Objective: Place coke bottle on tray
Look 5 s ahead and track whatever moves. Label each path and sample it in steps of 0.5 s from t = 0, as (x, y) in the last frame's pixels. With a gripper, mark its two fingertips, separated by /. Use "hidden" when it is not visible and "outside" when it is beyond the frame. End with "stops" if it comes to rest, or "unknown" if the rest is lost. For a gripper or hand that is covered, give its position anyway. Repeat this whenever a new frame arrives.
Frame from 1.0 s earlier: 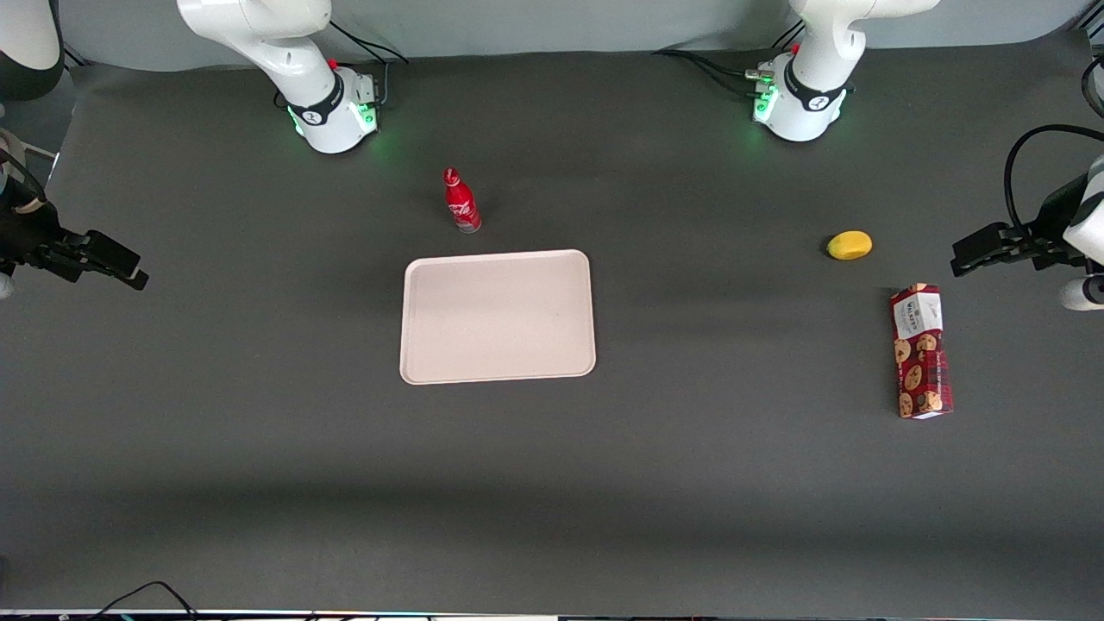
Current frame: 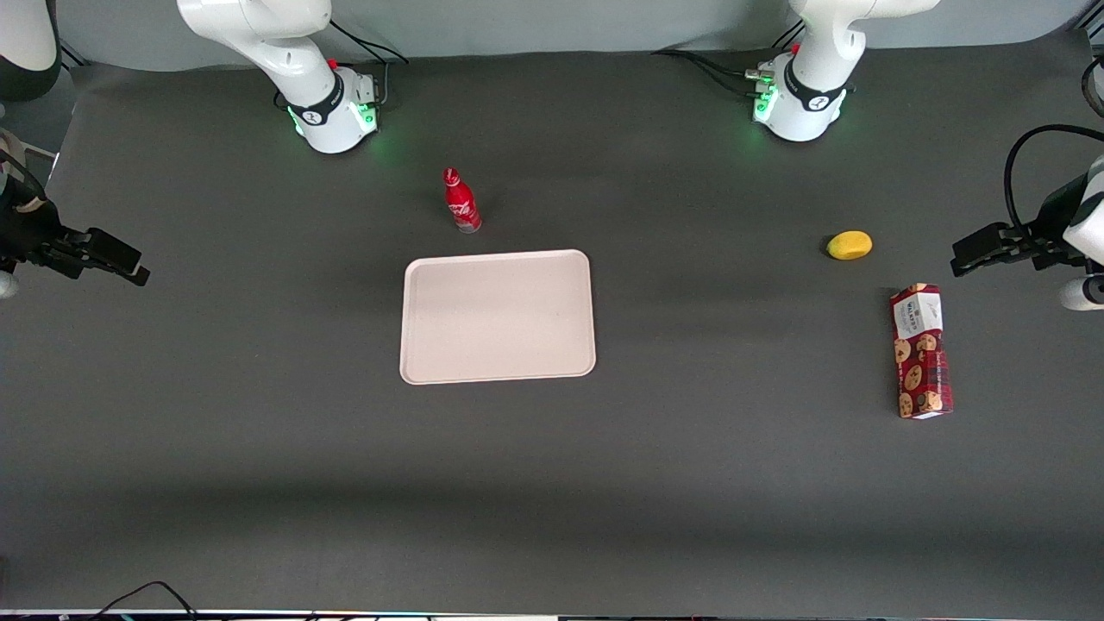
gripper: (83, 273)/(144, 280) (83, 273)/(143, 279) (85, 273)/(146, 279) (165, 256)/(228, 254) (289, 216)/(350, 213) (388, 182)/(444, 172) (422, 169)/(471, 160) (428, 181)/(474, 171) (428, 183)/(473, 173) (431, 184)/(474, 175) (443, 184)/(465, 179)

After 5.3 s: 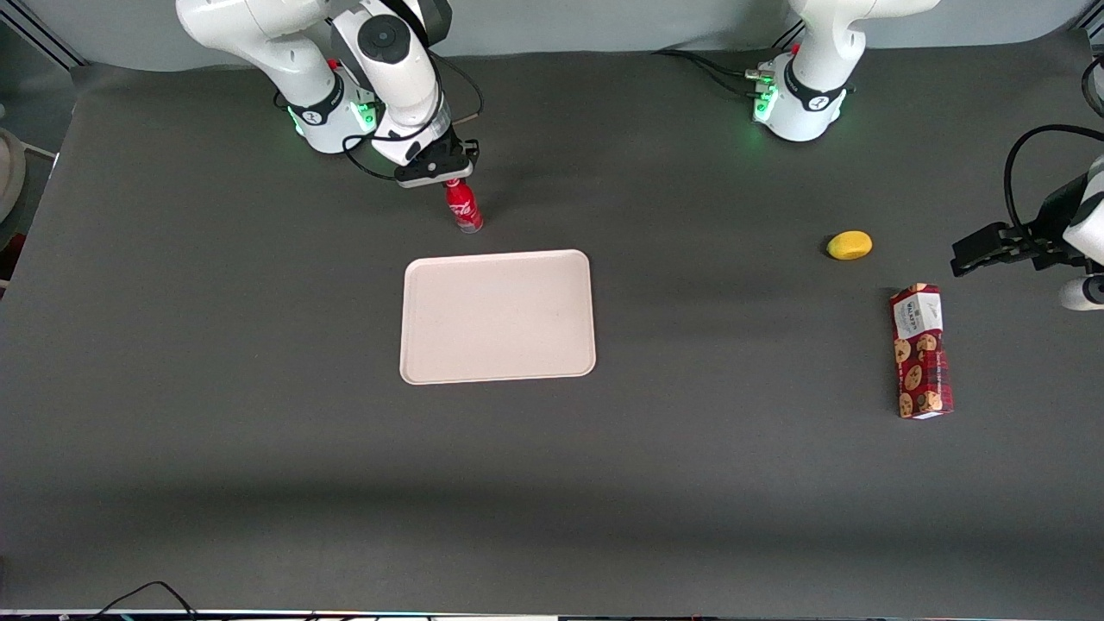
red coke bottle: (462, 202) (466, 187) (413, 155) (392, 214) (406, 322) (417, 348) stops
gripper: (446, 183)/(461, 180) (450, 166)/(466, 163) (382, 119)/(403, 114) (363, 178)/(384, 174) (378, 304)/(398, 302) (393, 332)/(411, 331) (402, 332)/(419, 331) (389, 333)/(420, 331) (362, 332)/(413, 330) (243, 306)/(307, 305) (128, 280)/(191, 286)

